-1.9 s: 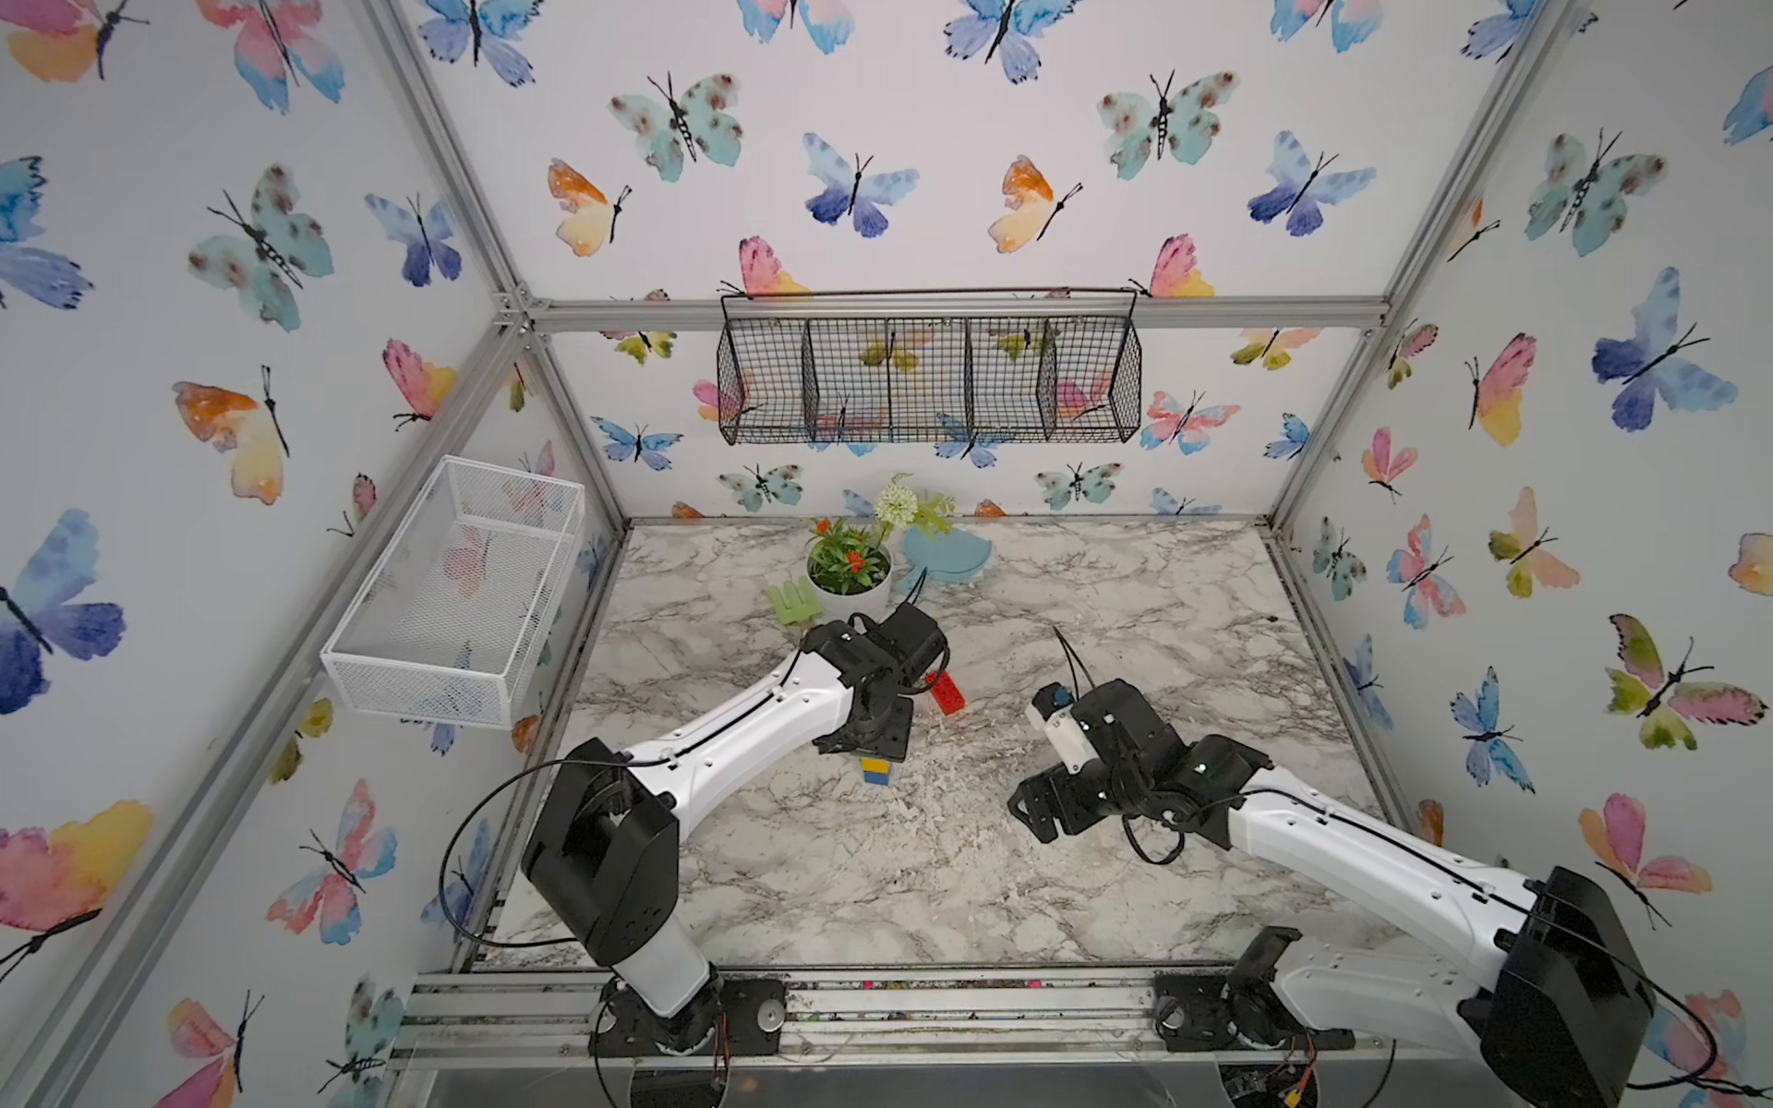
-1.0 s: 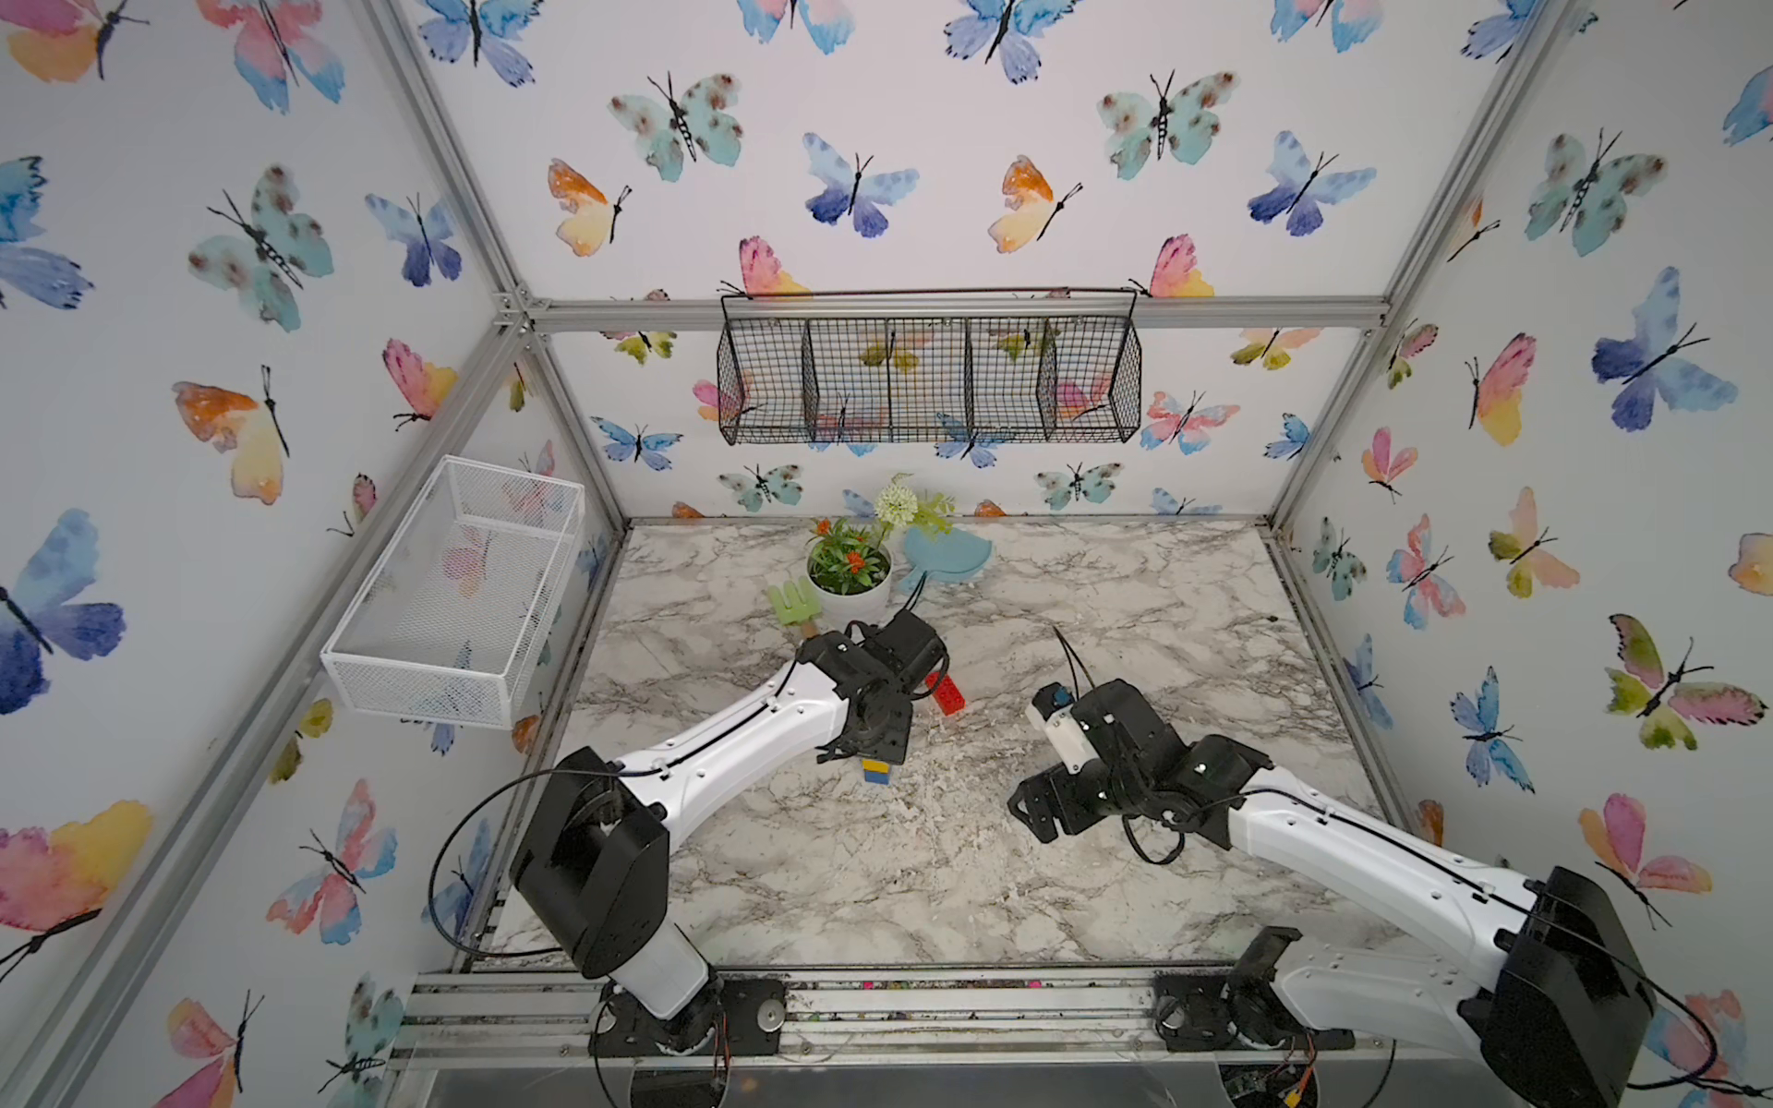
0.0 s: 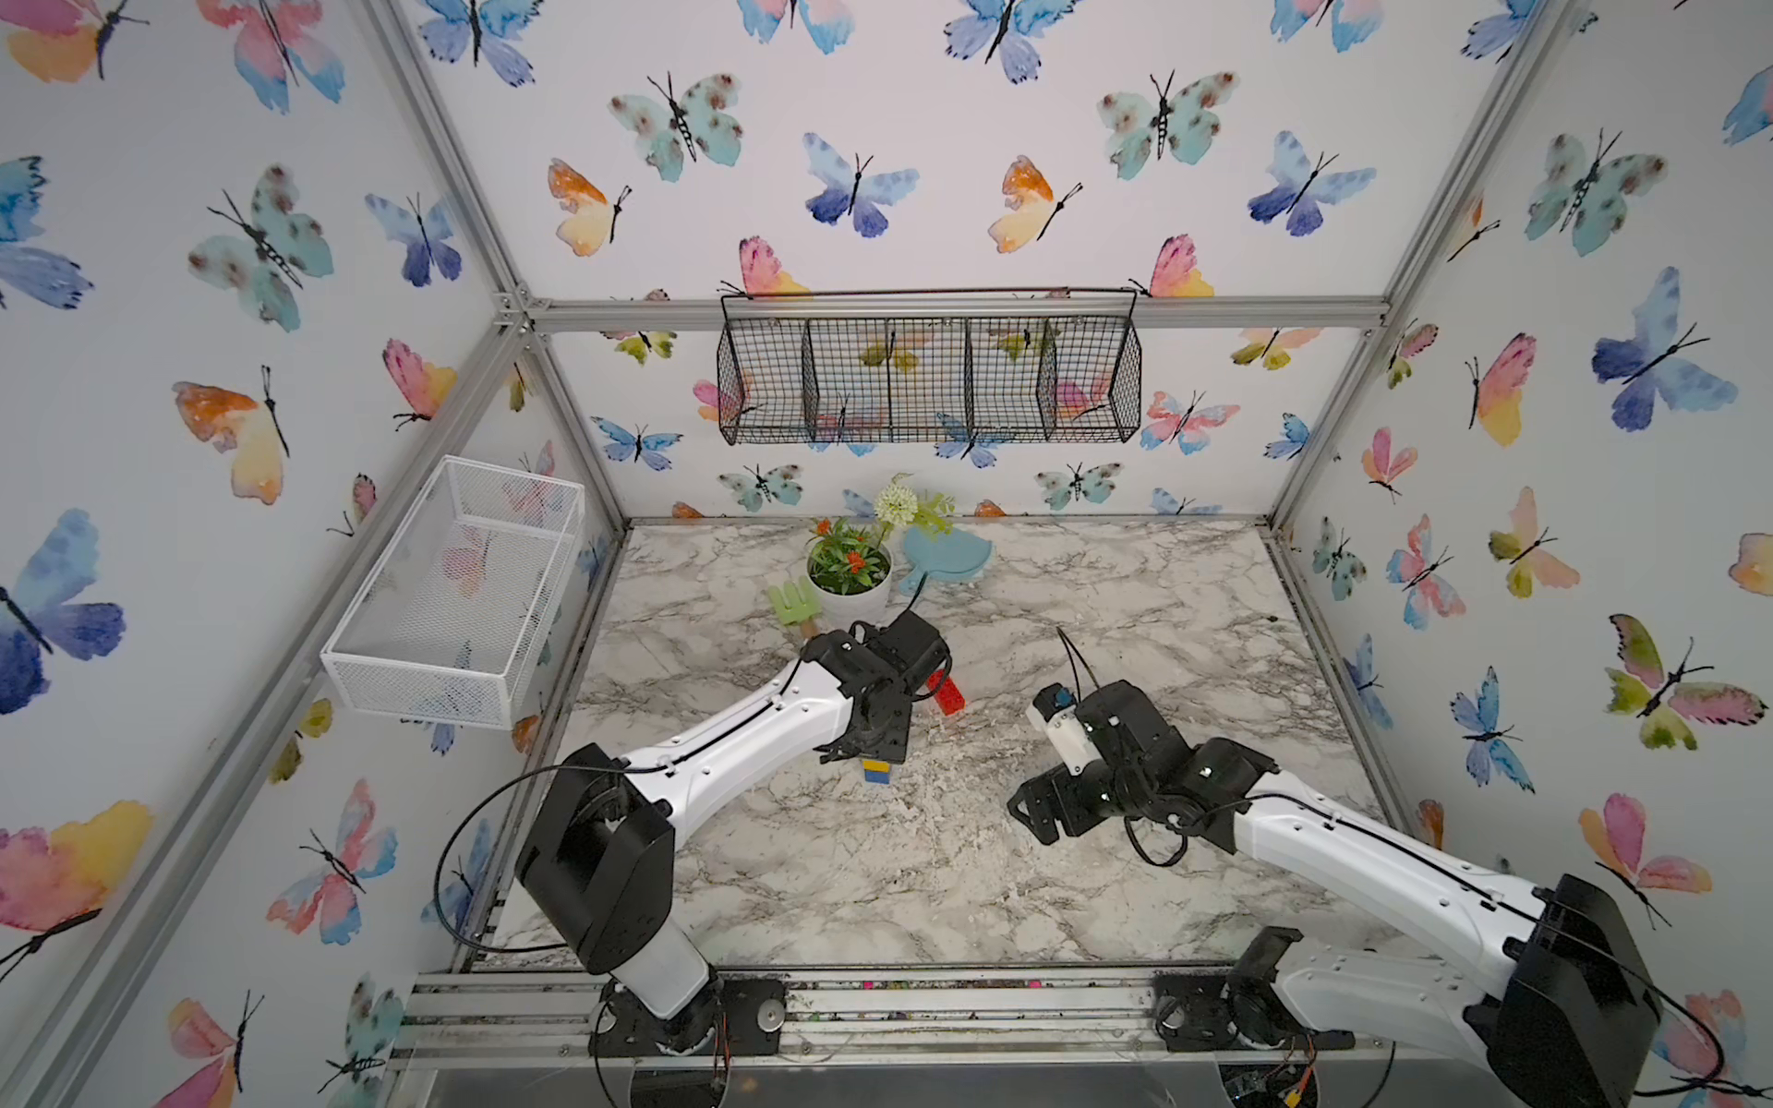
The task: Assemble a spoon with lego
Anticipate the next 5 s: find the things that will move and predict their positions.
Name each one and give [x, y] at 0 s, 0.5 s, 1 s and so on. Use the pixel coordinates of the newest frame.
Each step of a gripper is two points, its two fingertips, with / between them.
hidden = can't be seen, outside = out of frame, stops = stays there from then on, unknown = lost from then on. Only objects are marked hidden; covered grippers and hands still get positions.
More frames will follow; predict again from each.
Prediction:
robot's left gripper: [836, 736]/[883, 743] [837, 737]/[884, 743] [837, 740]/[884, 745] [840, 741]/[887, 745] [842, 742]/[889, 746] [841, 745]/[888, 748] [840, 758]/[902, 763] [834, 750]/[909, 756] [793, 693]/[874, 687] [787, 803]/[845, 794] [806, 822]/[851, 815]
robot's right gripper: [1010, 804]/[1061, 775] [1009, 806]/[1059, 776] [1007, 807]/[1056, 777] [999, 804]/[1049, 774] [974, 776]/[1022, 745] [974, 777]/[1022, 746] [976, 777]/[1024, 745] [977, 776]/[1026, 745] [940, 725]/[991, 695] [907, 678]/[952, 647] [896, 676]/[938, 652]

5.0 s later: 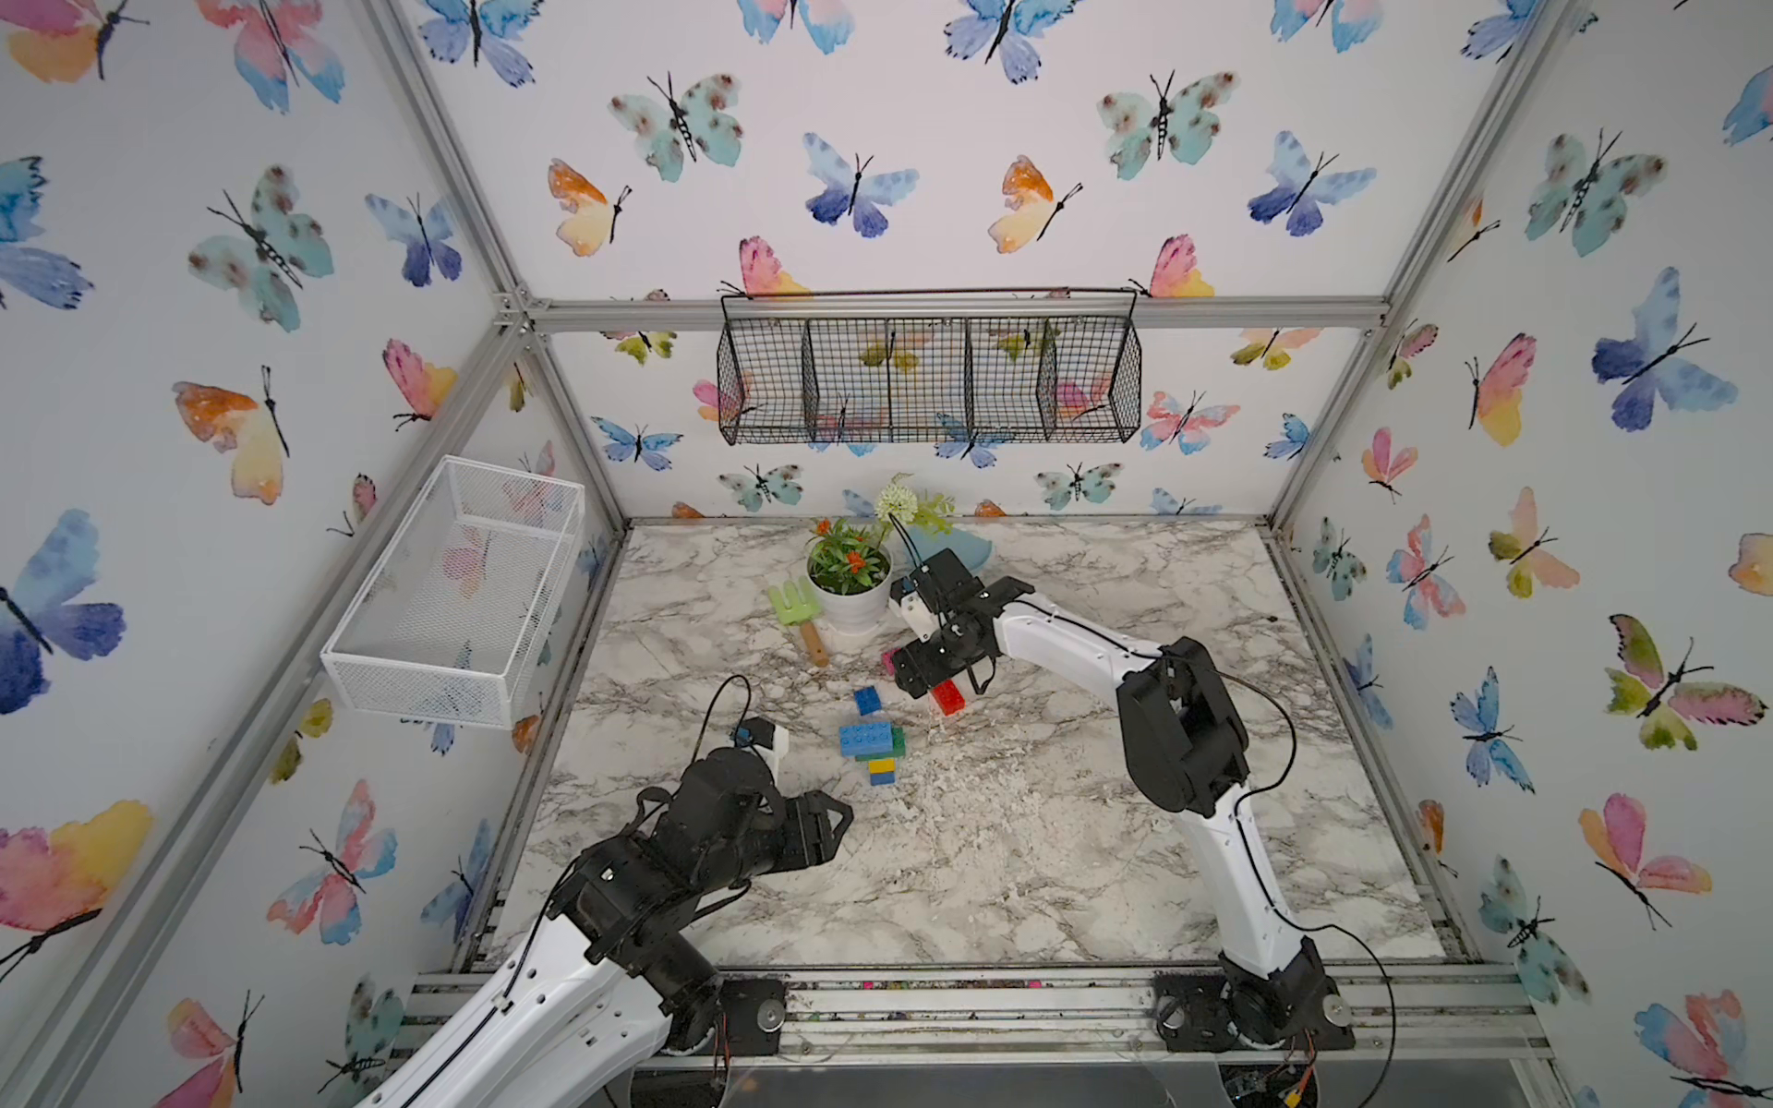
robot's left gripper: [806, 822]/[851, 815] [810, 825]/[853, 819] [809, 832]/[851, 826] [809, 833]/[851, 827] [809, 834]/[852, 828] [811, 836]/[854, 830] [811, 836]/[854, 830] [812, 837]/[854, 831] [819, 833]/[860, 828] [847, 818]/[885, 815] [859, 818]/[896, 816]
robot's right gripper: [896, 676]/[938, 652] [886, 668]/[924, 648] [887, 657]/[919, 641] [890, 652]/[919, 638] [892, 633]/[921, 620] [887, 636]/[917, 622] [887, 635]/[910, 620] [896, 639]/[911, 629] [921, 651]/[937, 641] [964, 658]/[982, 648] [994, 715]/[1012, 707]

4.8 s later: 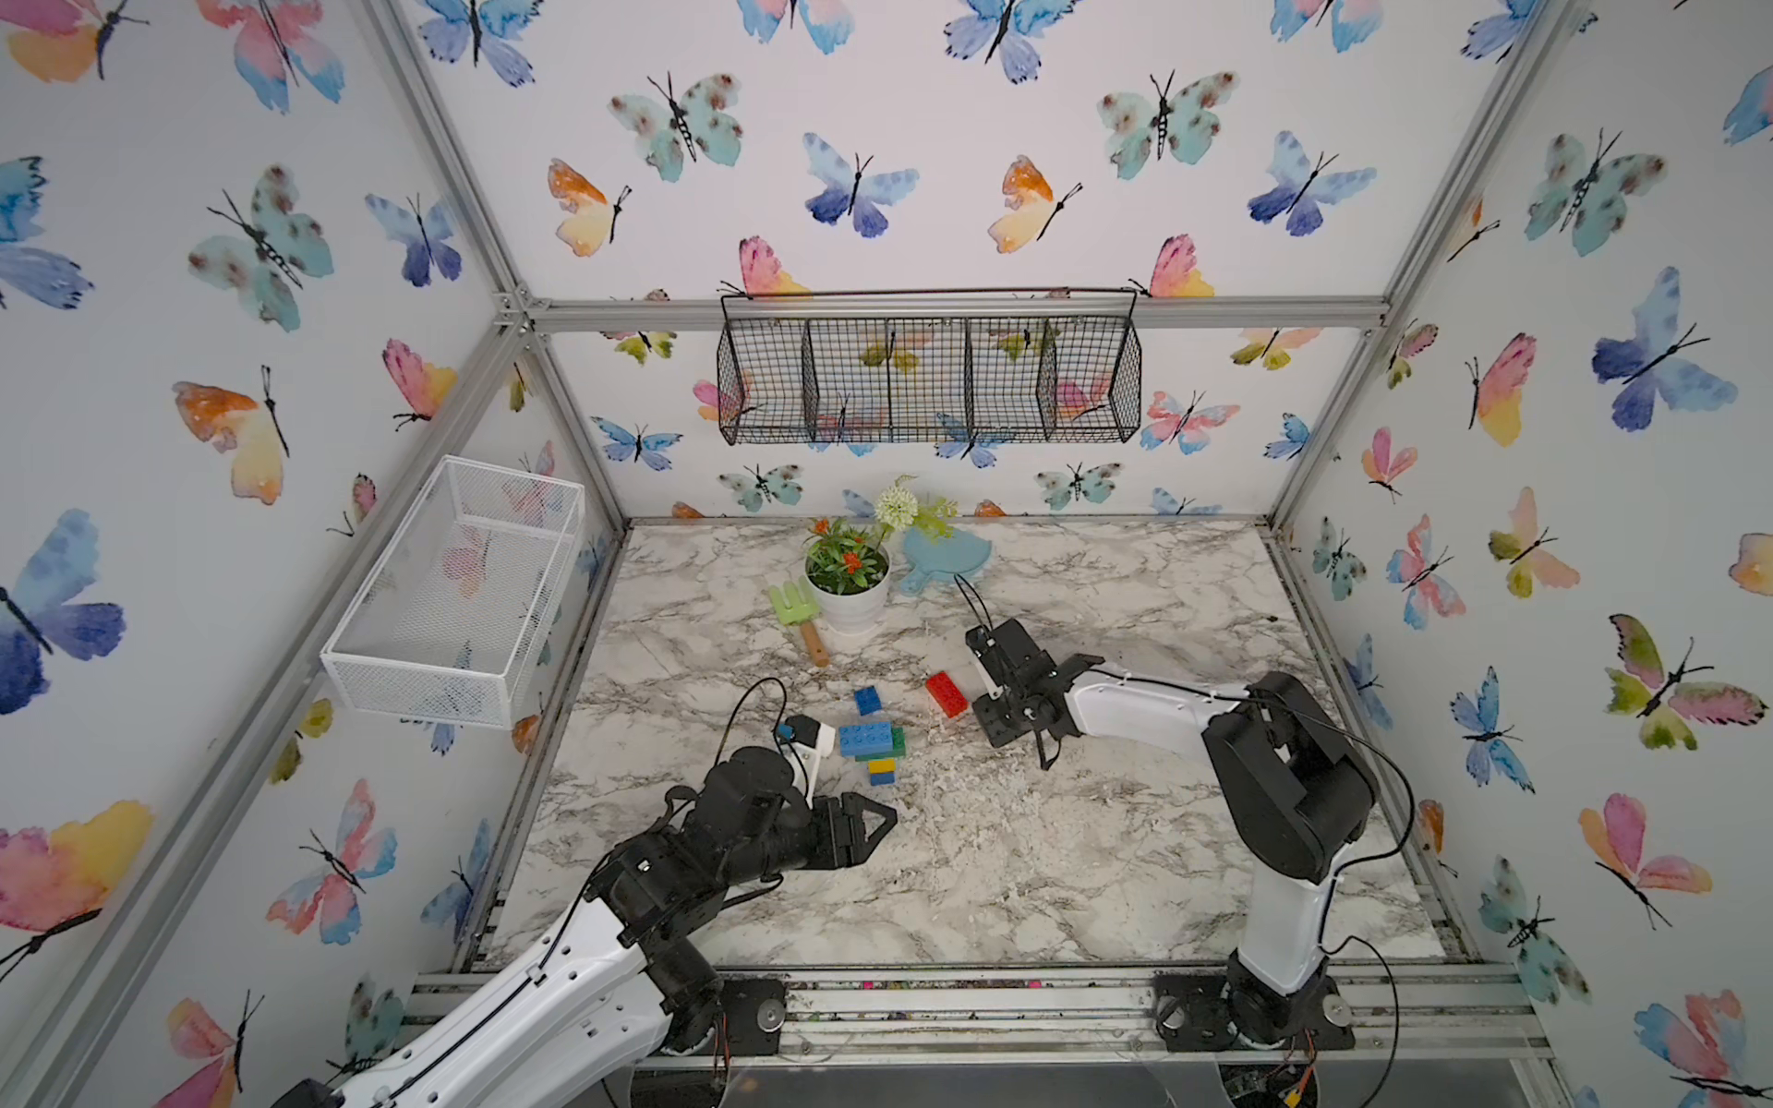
robot's left gripper: [858, 819]/[895, 817] [859, 823]/[897, 821] [860, 825]/[897, 824] [859, 827]/[896, 826] [859, 830]/[895, 829] [884, 827]/[895, 826] [893, 818]/[898, 817] [878, 818]/[883, 817] [863, 770]/[867, 769] stops

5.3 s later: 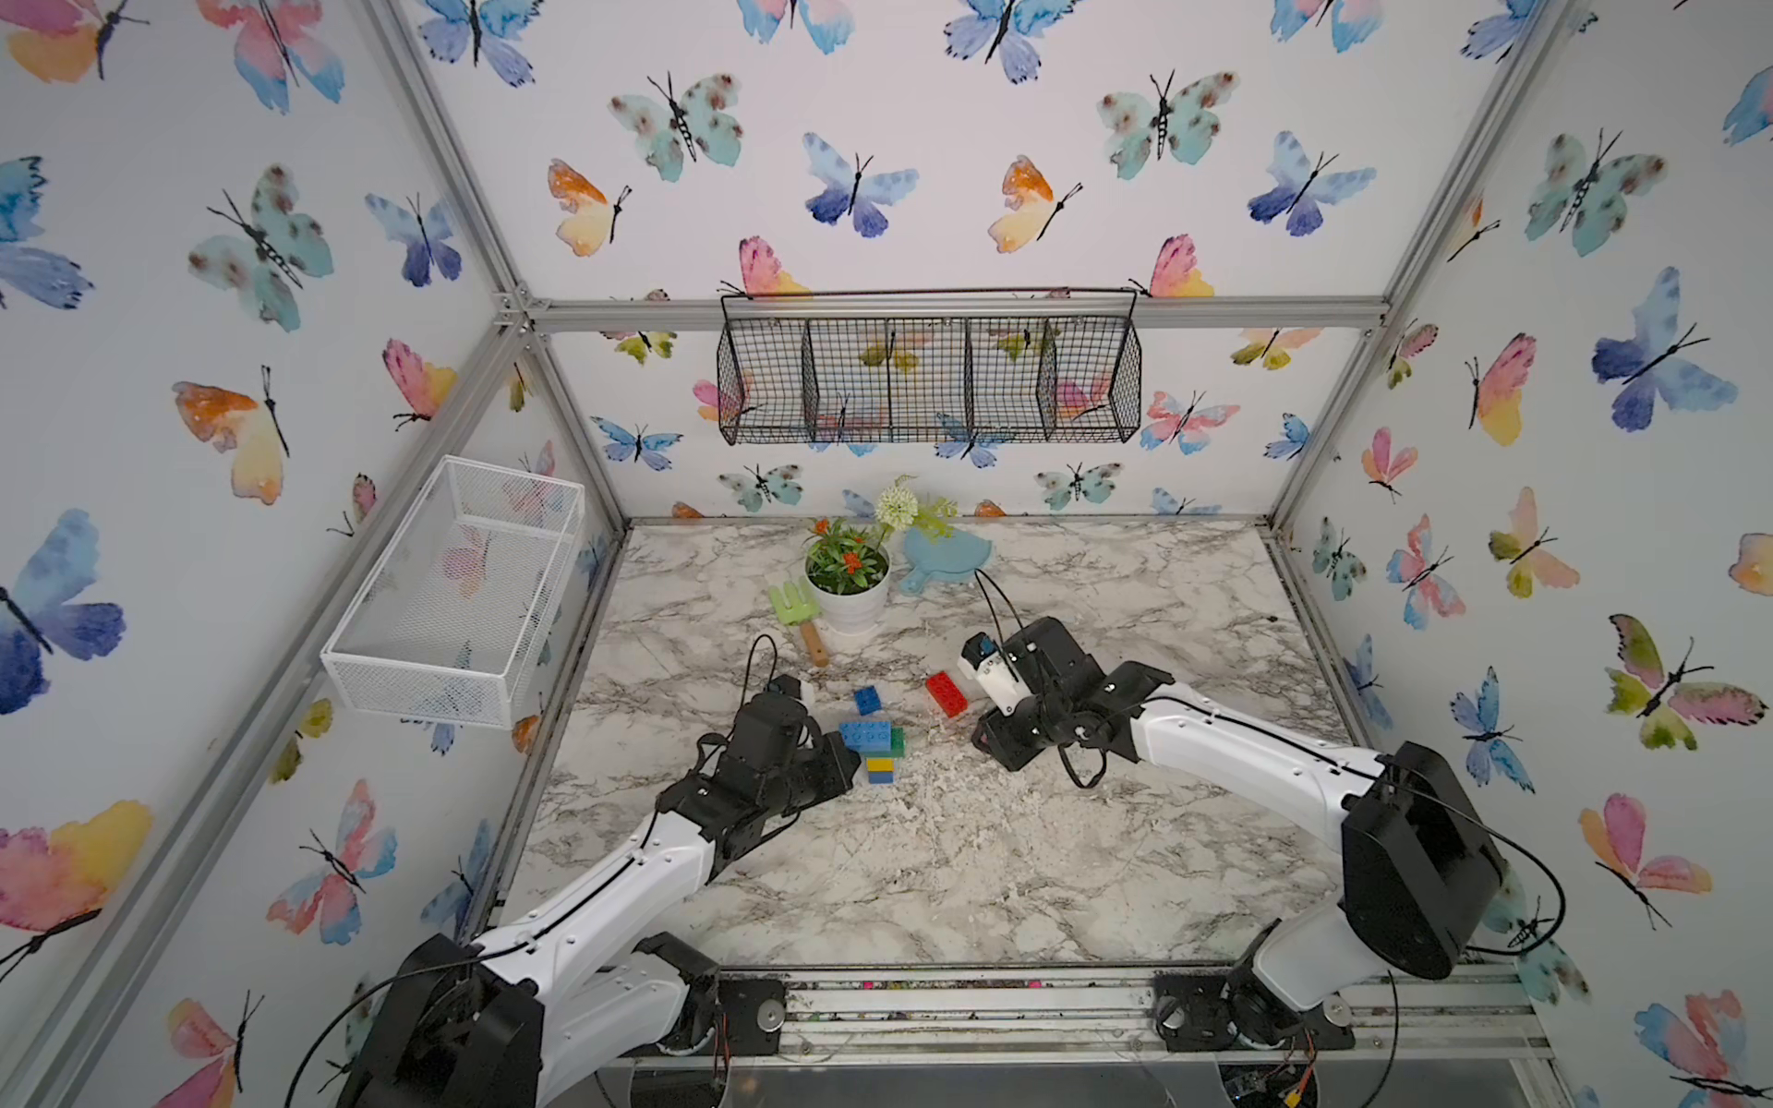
pink lego brick: [983, 742] [969, 748] [947, 751] [937, 742] [926, 738] [913, 739] [907, 737] [900, 737] hidden hidden hidden
robot's left gripper: [854, 759]/[858, 757] [848, 749]/[852, 748] [847, 746]/[852, 744] [819, 749]/[836, 742] [797, 743]/[843, 726] [806, 735]/[855, 719] stops
robot's right gripper: [973, 738]/[989, 726] [960, 753]/[976, 739] [939, 752]/[953, 737] [931, 743]/[944, 726] [910, 742]/[922, 724] [898, 742]/[909, 724] [893, 743]/[904, 724] [887, 748]/[897, 729] [881, 744]/[892, 725] stops

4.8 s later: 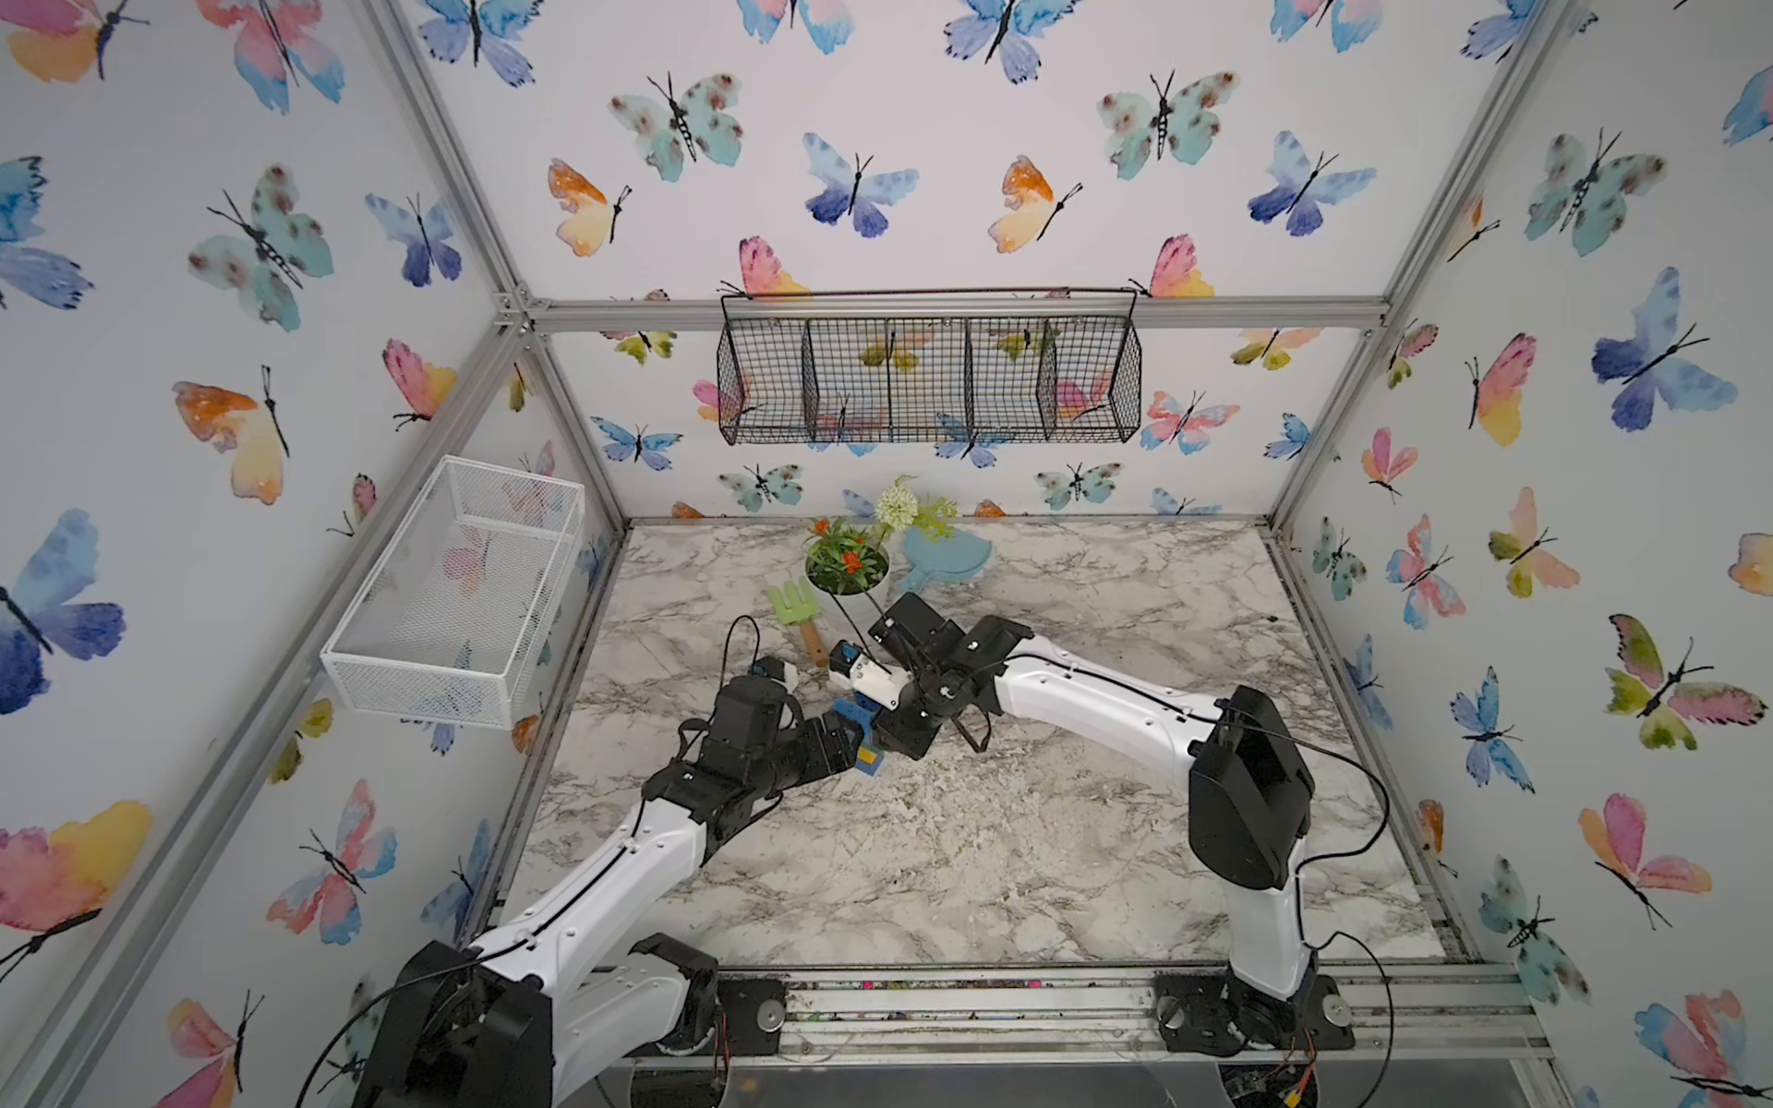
robot's left gripper: [812, 746]/[860, 730] [801, 740]/[851, 721] [802, 740]/[851, 719] [805, 736]/[848, 717] [809, 737]/[846, 722] [810, 740]/[846, 725] [808, 743]/[845, 728] [806, 740]/[843, 724] [798, 743]/[840, 724] [753, 745]/[805, 714] [752, 750]/[805, 719]

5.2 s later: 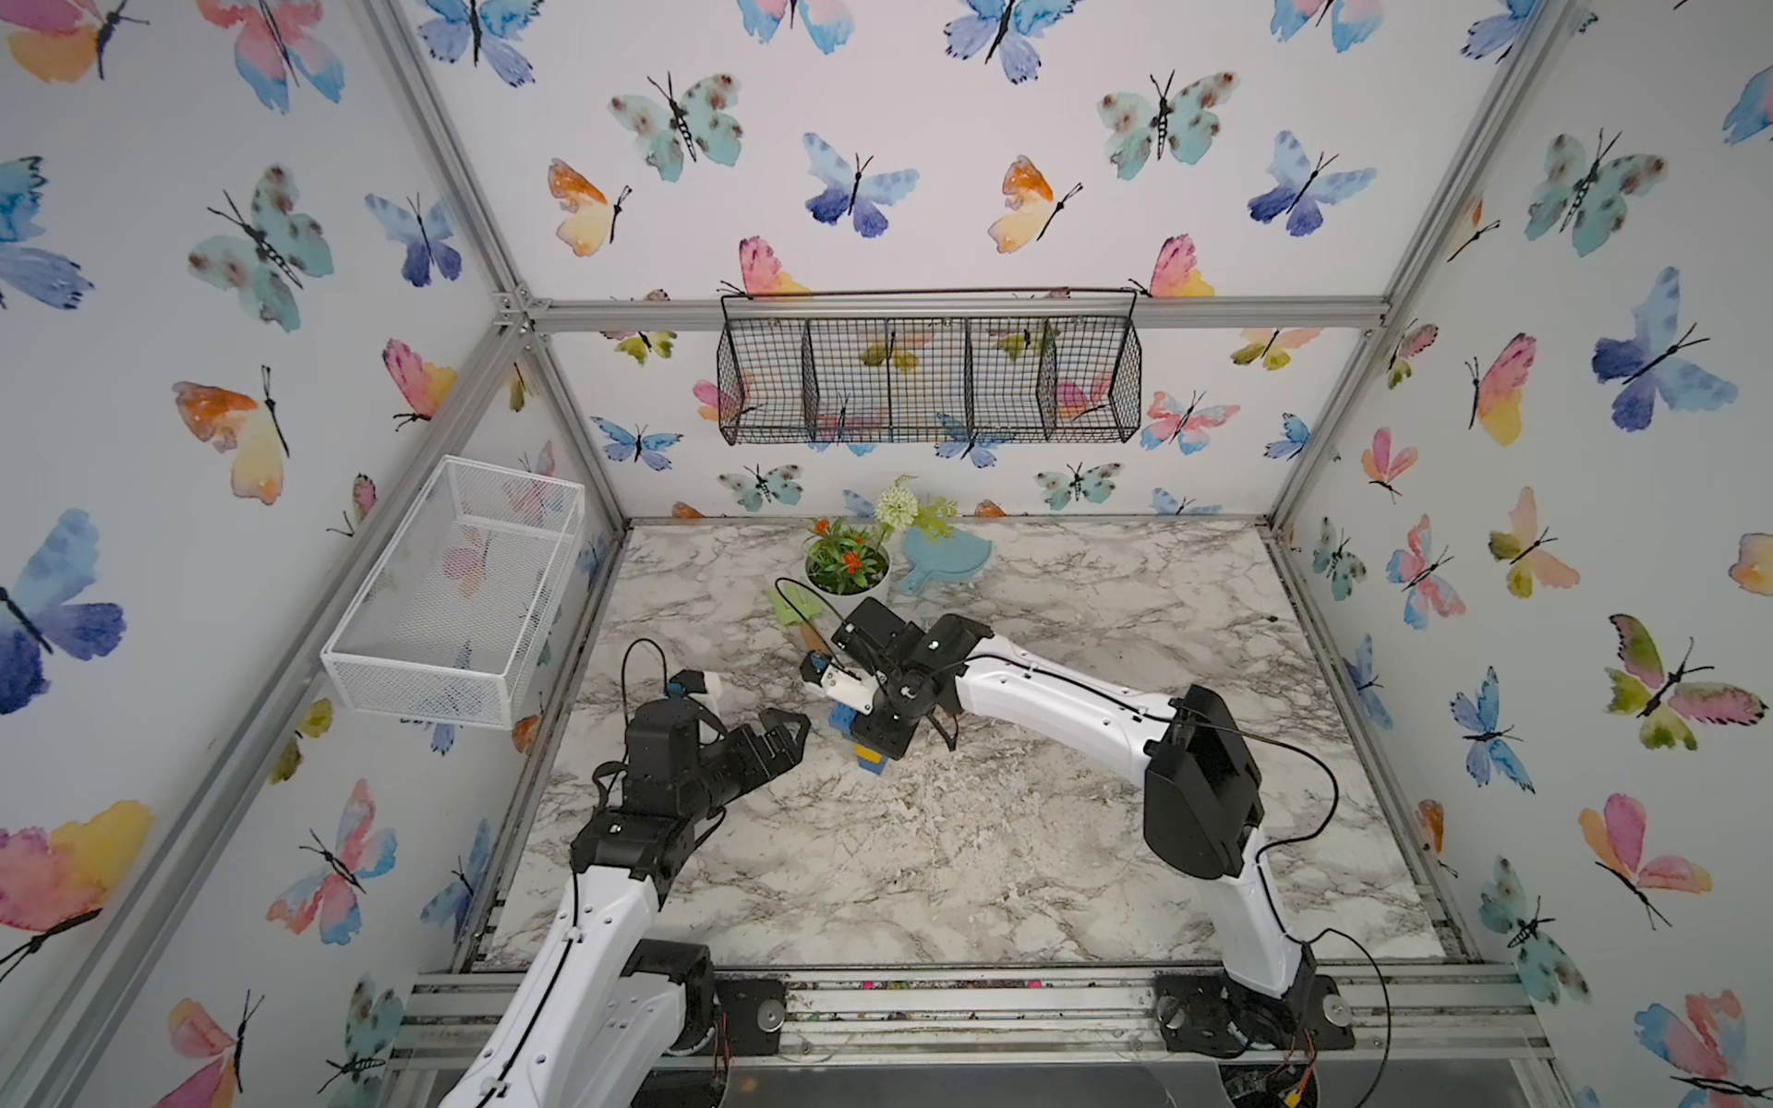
blue, green and yellow lego assembly: [864, 731] [900, 729] stops
robot's left gripper: [752, 750]/[805, 720] [762, 756]/[815, 728] [765, 755]/[818, 729] [766, 755]/[818, 729] [767, 755]/[819, 729] [784, 757]/[839, 739] stops
robot's right gripper: [859, 739]/[869, 719] [910, 735]/[921, 716] [906, 739]/[917, 720] [896, 744]/[907, 725] [885, 746]/[907, 710] [935, 626]/[972, 599] [941, 672]/[971, 655] [938, 686]/[966, 668] [936, 703]/[960, 687] [934, 687]/[955, 673] [936, 688]/[950, 678]

